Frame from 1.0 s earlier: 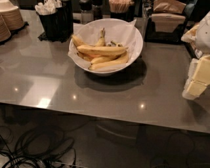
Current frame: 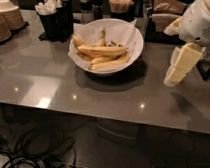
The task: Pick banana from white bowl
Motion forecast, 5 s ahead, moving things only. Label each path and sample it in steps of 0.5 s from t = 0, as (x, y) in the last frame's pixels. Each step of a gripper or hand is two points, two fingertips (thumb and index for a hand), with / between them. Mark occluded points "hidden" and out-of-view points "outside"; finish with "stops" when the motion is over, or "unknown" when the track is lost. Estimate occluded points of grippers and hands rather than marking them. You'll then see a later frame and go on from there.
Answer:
robot gripper: (169, 84)/(166, 32) (136, 65)/(134, 21) (124, 59)/(123, 19) (119, 59)/(119, 21) (113, 57)/(113, 24) (107, 56)/(108, 27) (103, 57)/(104, 30) (99, 58)/(100, 32) (97, 60)/(99, 37) (95, 61)/(98, 41) (94, 62)/(97, 46)

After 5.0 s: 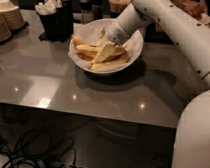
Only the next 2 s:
yellow banana: (101, 50) (102, 48) (107, 42) (113, 51) (119, 59)
robot gripper: (94, 62)/(97, 46) (95, 59)/(99, 45) (103, 51)/(106, 38) (110, 61)/(114, 47) (116, 70)/(122, 56)
human hand: (191, 14)/(196, 15) (196, 11)/(201, 10) outside outside (193, 8)/(199, 7)

